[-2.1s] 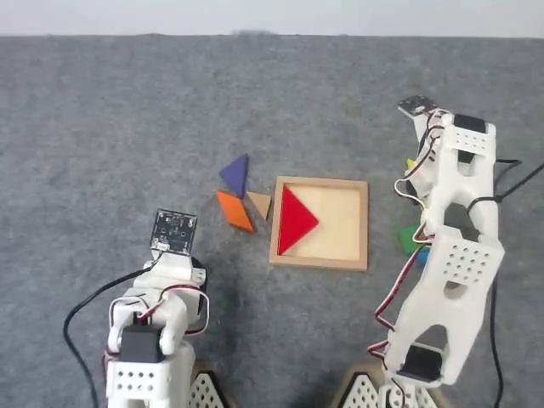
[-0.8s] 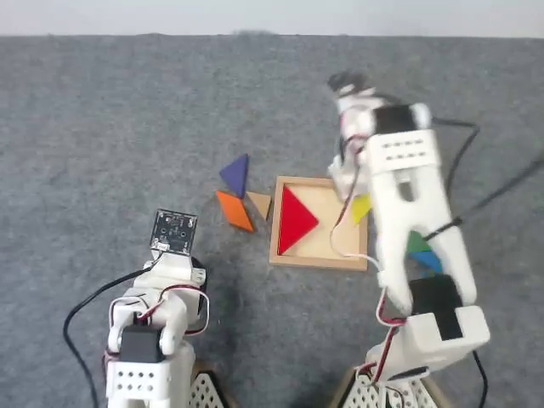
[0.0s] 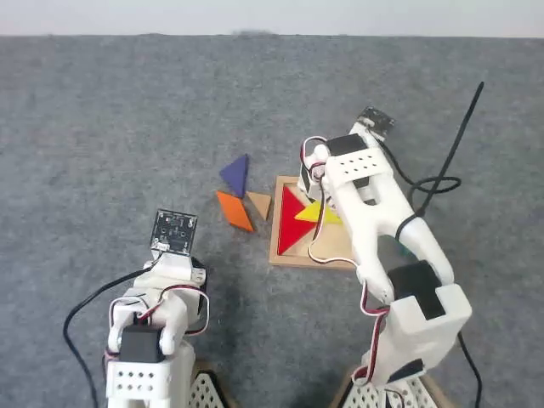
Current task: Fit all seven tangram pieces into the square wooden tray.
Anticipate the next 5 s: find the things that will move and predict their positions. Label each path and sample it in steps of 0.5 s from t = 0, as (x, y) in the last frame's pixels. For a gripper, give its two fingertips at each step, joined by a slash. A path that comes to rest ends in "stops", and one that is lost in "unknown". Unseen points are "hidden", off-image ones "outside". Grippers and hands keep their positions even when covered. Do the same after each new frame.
large yellow triangle: (327, 212) (326, 193) (315, 194) (314, 203) (314, 203) (314, 203) (314, 203) (314, 203) (314, 203) (315, 203) (318, 205)
right gripper: (315, 201)/(343, 211) (314, 183)/(339, 200) (303, 184)/(329, 200) (300, 188)/(329, 201) (301, 181)/(334, 186) (310, 190)/(338, 182) (317, 191)/(340, 184) (329, 192)/(345, 186) (329, 194)/(344, 189) (331, 195)/(345, 190) (348, 191)/(360, 188)

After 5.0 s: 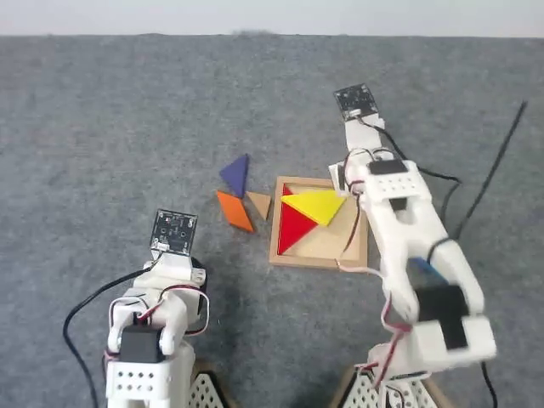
right gripper: (348, 191)/(360, 188) (309, 217)/(320, 211) (315, 217)/(325, 212) (342, 223)/(353, 219) (373, 233)/(383, 230) (407, 243)/(417, 243) (397, 247)/(407, 245) (420, 237)/(431, 236) (420, 242)/(431, 241) (415, 250)/(425, 249) (409, 259)/(419, 258)

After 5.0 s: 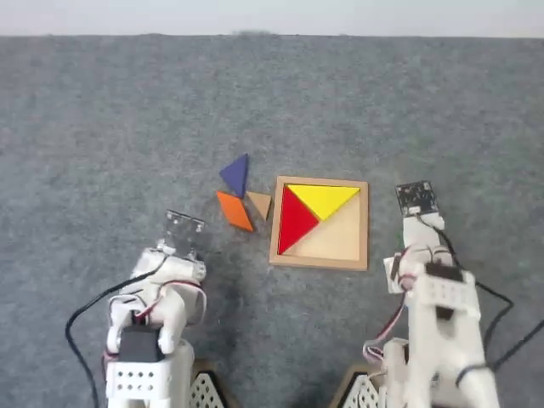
orange parallelogram: (235, 211) (235, 211) (235, 211) (234, 213) (234, 215) (234, 217) (227, 217) hidden hidden hidden (328, 235)
left gripper: (176, 260)/(184, 263) (165, 234)/(175, 238) (203, 202)/(221, 207) (214, 199)/(236, 204) (216, 204)/(239, 207) (218, 209)/(243, 211) (215, 206)/(237, 210) (277, 211)/(294, 222) (289, 210)/(305, 222) (285, 208)/(301, 218) (280, 205)/(298, 213)
right gripper: (409, 259)/(419, 258) (410, 267)/(420, 265) (411, 271)/(421, 269) stops

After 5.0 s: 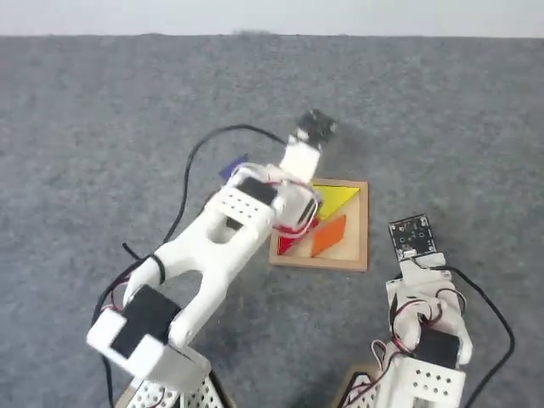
left gripper: (280, 205)/(298, 213) (297, 226)/(307, 234) (305, 223)/(314, 230) (311, 227)/(319, 234) (314, 227)/(322, 234) (320, 233)/(327, 240) (322, 243)/(328, 250) (324, 251)/(329, 258) (322, 242)/(328, 250) (328, 241)/(334, 248) (315, 240)/(322, 247)
right gripper: (409, 271)/(418, 269) (409, 271)/(418, 269) (408, 271)/(417, 269) (405, 271)/(415, 269) (405, 271)/(415, 269) (406, 271)/(415, 269) (409, 272)/(418, 270) (411, 273)/(421, 271) (424, 275)/(434, 274) stops

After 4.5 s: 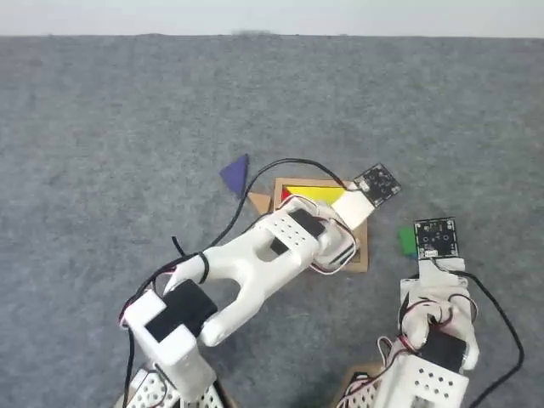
left gripper: (328, 241)/(334, 248) (315, 240)/(322, 247) (303, 239)/(309, 246) (269, 222)/(277, 229) (144, 213)/(155, 212) (129, 220)/(139, 218) (131, 226)/(141, 224) (132, 229)/(142, 226) (134, 229)/(144, 227) (139, 230)/(150, 229) (139, 230)/(150, 229)
right gripper: (424, 275)/(434, 274) (423, 275)/(433, 274) (422, 275)/(432, 274) (422, 275)/(432, 274) (418, 273)/(428, 271) (414, 272)/(423, 270) (407, 270)/(416, 267) (369, 250)/(379, 245) (301, 224)/(314, 215) (255, 211)/(274, 197) (252, 214)/(273, 197)

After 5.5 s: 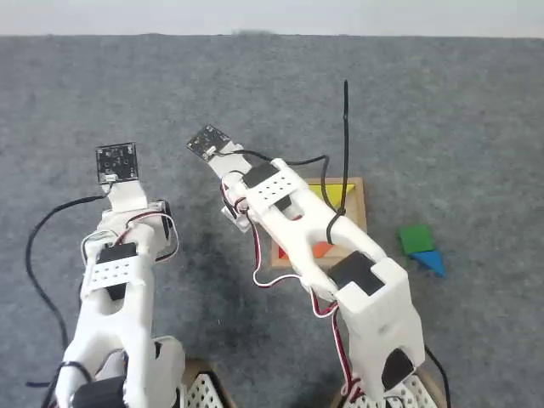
large yellow triangle: (320, 197) (328, 199) (332, 199) (336, 200) stops
large red triangle: (293, 221) (296, 215) (298, 212) (300, 210) stops
right gripper: (249, 215)/(270, 198) (265, 211)/(282, 197) (266, 210)/(283, 196) (264, 210)/(281, 195) (262, 210)/(279, 196) (265, 209)/(279, 197) (269, 212)/(283, 200) (277, 219)/(290, 208) (284, 226)/(298, 215) (303, 231)/(317, 220) (302, 242)/(315, 231)

